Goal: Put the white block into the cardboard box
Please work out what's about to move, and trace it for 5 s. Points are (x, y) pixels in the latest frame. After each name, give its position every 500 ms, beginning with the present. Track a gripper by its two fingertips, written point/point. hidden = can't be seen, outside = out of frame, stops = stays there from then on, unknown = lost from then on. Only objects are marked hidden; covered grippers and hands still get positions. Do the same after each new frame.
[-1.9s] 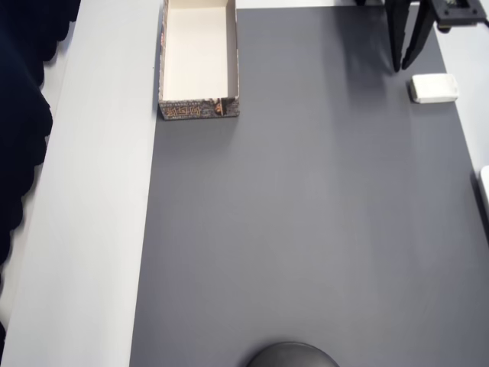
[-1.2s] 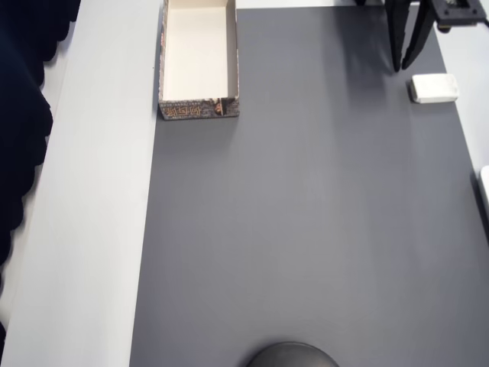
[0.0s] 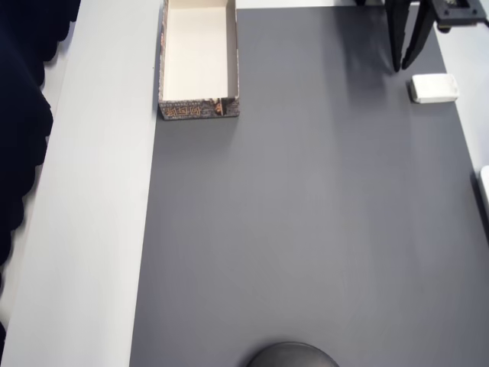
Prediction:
black robot gripper: (397, 71)/(404, 69) (397, 71)/(404, 69) (400, 67)/(407, 65) (411, 59)/(419, 56) (422, 70)/(430, 67) (430, 80)/(437, 77) (431, 77)/(437, 74) (434, 75)/(437, 70) (440, 80)/(439, 68) (445, 87)/(431, 44) (447, 97)/(429, 41)

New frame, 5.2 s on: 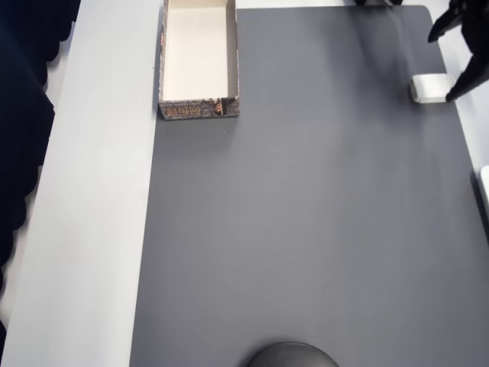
black robot gripper: (448, 100)/(429, 41) (450, 109)/(435, 44) (443, 105)/(433, 40) (437, 108)/(429, 47) (436, 113)/(428, 59) (432, 111)/(427, 60) (431, 110)/(428, 65) (430, 109)/(429, 72) (429, 109)/(429, 76) (429, 103)/(429, 73) (427, 98)/(428, 68)

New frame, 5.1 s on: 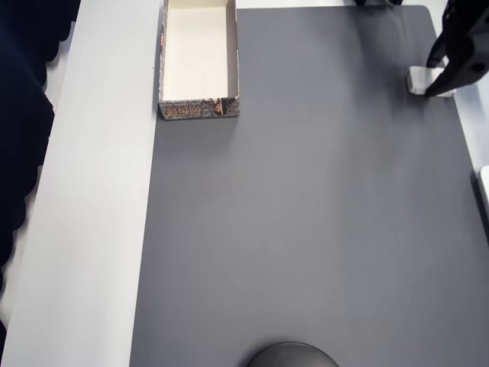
white block: (431, 81) (435, 76) (415, 58) (356, 40) (285, 22) (235, 20) (201, 26) (197, 43) (197, 55) (198, 59) (198, 60)
black robot gripper: (426, 96)/(428, 67) (429, 89)/(432, 64) (407, 67)/(417, 48) (342, 43)/(362, 32) (269, 19)/(297, 21) (220, 19)/(247, 22) (188, 25)/(214, 29) (184, 42)/(209, 44) (185, 54)/(210, 54) (186, 58)/(211, 58) (187, 59)/(212, 59)

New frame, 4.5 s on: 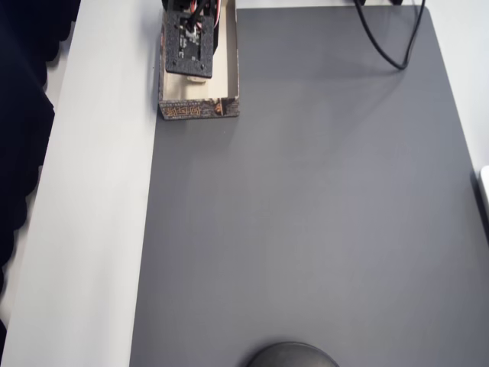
black robot gripper: (186, 58)/(211, 58) (187, 59)/(212, 59) (187, 60)/(215, 60) (185, 52)/(216, 54) (186, 34)/(211, 38) (212, 23)/(226, 27) (306, 45)/(315, 44) (357, 52)/(365, 51) (390, 53)/(397, 51) (410, 57)/(417, 54) (405, 66)/(413, 64)

